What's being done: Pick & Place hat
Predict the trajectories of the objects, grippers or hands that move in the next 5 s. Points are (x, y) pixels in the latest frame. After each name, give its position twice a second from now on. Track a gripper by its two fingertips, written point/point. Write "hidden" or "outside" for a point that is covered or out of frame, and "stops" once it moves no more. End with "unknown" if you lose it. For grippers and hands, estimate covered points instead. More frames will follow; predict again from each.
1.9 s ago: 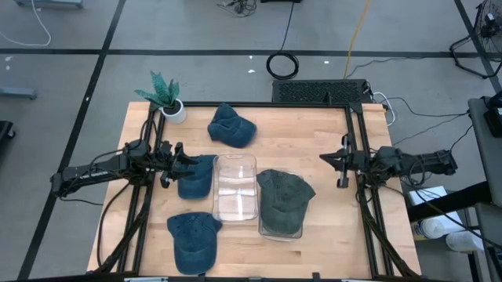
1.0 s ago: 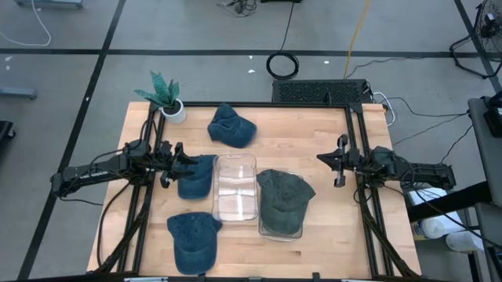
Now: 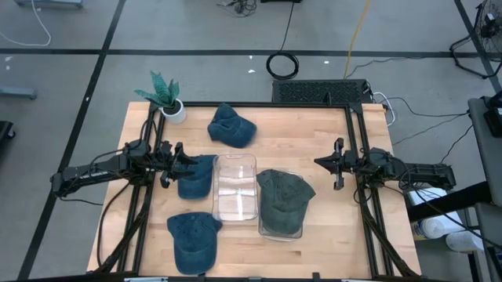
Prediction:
blue baseball cap: (195, 175) (195, 175) (195, 175) (195, 175) (195, 175) (195, 175) (195, 175) (195, 174) (196, 170) (200, 156) (201, 154)
robot's left gripper: (199, 163)/(195, 173) (199, 163)/(195, 173) (199, 163)/(195, 173) (198, 156)/(195, 166) (199, 150)/(200, 158) (198, 157)/(200, 165) (197, 158)/(201, 166) (197, 160)/(201, 169) (201, 163)/(201, 163) (198, 146)/(198, 146) (199, 143)/(199, 143)

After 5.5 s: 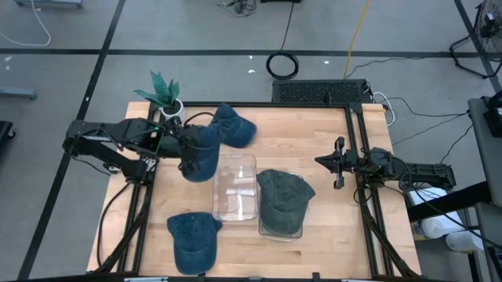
blue baseball cap: (202, 153) (202, 154) (219, 164) (231, 178) (235, 185) (235, 186) (234, 188) stops
robot's left gripper: (199, 144)/(199, 144) (201, 145)/(201, 145) (217, 154)/(217, 154) (231, 172)/(231, 172) (235, 178)/(235, 178) (235, 178)/(235, 179) (234, 182)/(234, 183) (234, 181)/(235, 184) (235, 181)/(236, 185) (236, 184)/(236, 186) (250, 184)/(250, 184)

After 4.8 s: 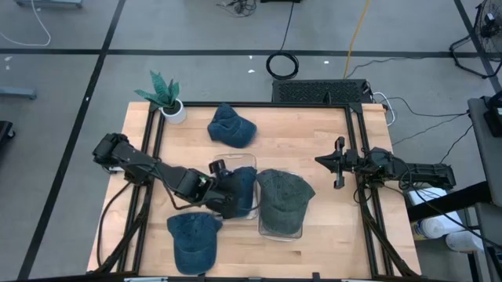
robot's left gripper: (240, 183)/(240, 185) (249, 175)/(249, 177) (244, 173)/(245, 174) (241, 177)/(241, 177) (212, 217)/(212, 219) (203, 240)/(202, 247) (194, 245)/(195, 258) (196, 244)/(197, 254) (193, 245)/(193, 252) (191, 242)/(192, 249) (194, 242)/(195, 245)

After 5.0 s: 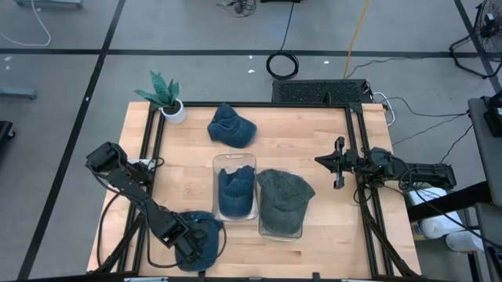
blue baseball cap: (197, 240) (196, 240) (196, 241) (196, 244) (198, 246) (201, 245) (204, 245) (203, 243) (200, 241) (197, 236) (193, 229)
robot's left gripper: (194, 242)/(195, 245) (194, 244)/(194, 245) (193, 245)/(193, 246) (192, 248)/(192, 249) (197, 248)/(197, 249) (197, 249)/(197, 249) (199, 248)/(199, 248) (200, 240)/(200, 240) (196, 239)/(196, 240) (188, 233)/(188, 234) (186, 230)/(186, 231)

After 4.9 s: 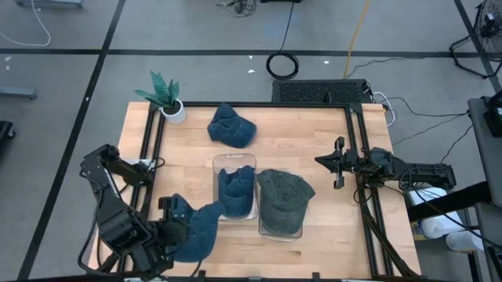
blue baseball cap: (193, 230) (195, 229) (210, 208) (219, 193) (223, 184) (228, 181) (230, 181) (231, 182) (233, 184) stops
robot's left gripper: (185, 230)/(185, 230) (188, 230)/(188, 230) (201, 212)/(201, 212) (210, 196)/(210, 196) (215, 184)/(215, 184) (223, 182)/(223, 182) (226, 181)/(227, 181) (228, 183)/(228, 183) (232, 185)/(232, 185) (230, 187)/(230, 187) (231, 191)/(231, 191)

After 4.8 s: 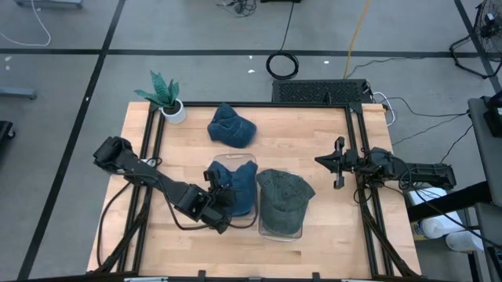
robot's left gripper: (231, 189)/(231, 189) (230, 192)/(230, 192) (232, 194)/(232, 194) (232, 195)/(232, 196) (232, 197)/(232, 198) (233, 197)/(234, 200) (236, 201)/(236, 206) (233, 199)/(233, 204) (233, 187)/(233, 192) (226, 135)/(229, 140) (217, 104)/(225, 110)

